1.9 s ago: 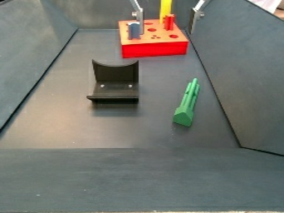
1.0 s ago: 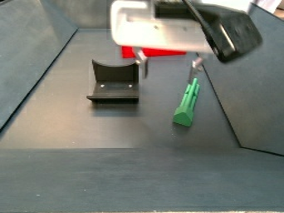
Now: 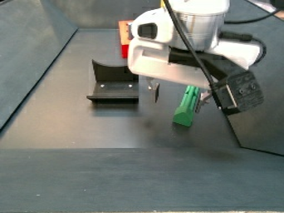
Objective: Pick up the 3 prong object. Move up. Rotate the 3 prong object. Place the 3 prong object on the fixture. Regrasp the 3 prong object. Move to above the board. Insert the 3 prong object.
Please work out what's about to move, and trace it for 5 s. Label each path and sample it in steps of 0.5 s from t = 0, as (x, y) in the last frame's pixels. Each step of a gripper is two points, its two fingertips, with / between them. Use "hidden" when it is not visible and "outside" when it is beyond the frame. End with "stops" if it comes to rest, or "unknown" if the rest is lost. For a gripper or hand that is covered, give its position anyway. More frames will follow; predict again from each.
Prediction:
green three-prong object: (187, 103) (187, 103) (186, 103) (183, 101) (183, 99) (184, 90) (186, 73) (189, 57) (195, 56) (201, 59) (207, 63)
gripper: (158, 102)/(194, 110) (161, 112)/(195, 121) (163, 114)/(197, 123) (171, 115)/(187, 119) (170, 114)/(185, 117) (171, 107)/(186, 111) (171, 90)/(188, 95) (172, 68)/(189, 72) (174, 67)/(189, 73) (176, 66)/(187, 74) (178, 66)/(184, 75)

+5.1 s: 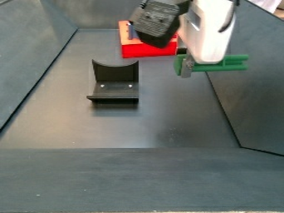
green three-prong object: (209, 64) (210, 68) (211, 73) (210, 78) (201, 81) (193, 84) (189, 91) (185, 105) (178, 112) (173, 117) (173, 117)
gripper: (179, 65)/(184, 75) (181, 66)/(181, 74) (184, 66)/(178, 74) (186, 67)/(175, 73) (188, 69)/(174, 71) (189, 70)/(173, 70) (188, 78)/(172, 78) (185, 92)/(170, 92) (189, 101)/(163, 101) (193, 91)/(160, 90) (197, 75)/(161, 74)

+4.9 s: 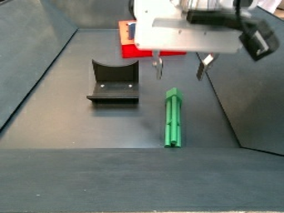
gripper: (196, 78)/(161, 77) (198, 68)/(164, 71) (193, 68)/(167, 78) (188, 66)/(172, 81) (182, 64)/(179, 83) (176, 64)/(186, 84) (171, 64)/(192, 83) (167, 66)/(196, 81) (163, 68)/(199, 78) (162, 71)/(199, 75) (163, 77)/(198, 78)

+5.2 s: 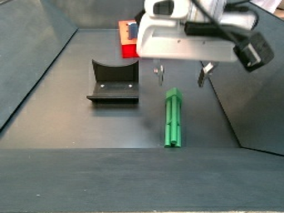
green three-prong object: (173, 117) (173, 117) (179, 117) (181, 105) (185, 84) (190, 62) (189, 44) (167, 41) (147, 38) (132, 35) (119, 29)
gripper: (162, 83)/(197, 84) (161, 95)/(194, 97) (168, 102)/(183, 103) (170, 90)/(185, 90) (171, 74)/(187, 75) (174, 55)/(191, 57) (174, 35)/(193, 36) (156, 32)/(173, 33) (140, 31)/(156, 32) (127, 27)/(142, 28) (112, 16)/(128, 17)

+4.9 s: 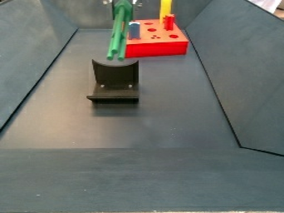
green three-prong object: (120, 28) (114, 32) (117, 32) (118, 35) (118, 60) (117, 64) (115, 68) stops
gripper: (115, 17)/(131, 18) (108, 14)/(124, 15) (109, 12)/(125, 12) (110, 15)/(125, 14) (111, 42)/(125, 41) (111, 46)/(125, 46) (102, 47)/(133, 47) (97, 23)/(131, 23) (93, 0)/outside outside outside

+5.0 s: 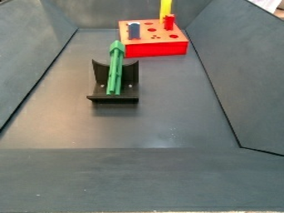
green three-prong object: (115, 68) (115, 68) (115, 68) (115, 68) (115, 68) (115, 68) (115, 68) (115, 67) (114, 59) (111, 31) (110, 8)
gripper: outside outside outside outside outside (93, 2)/outside (98, 34)/(131, 32) (100, 55)/(131, 53) (108, 52)/(122, 52) (106, 24)/(121, 25) outside

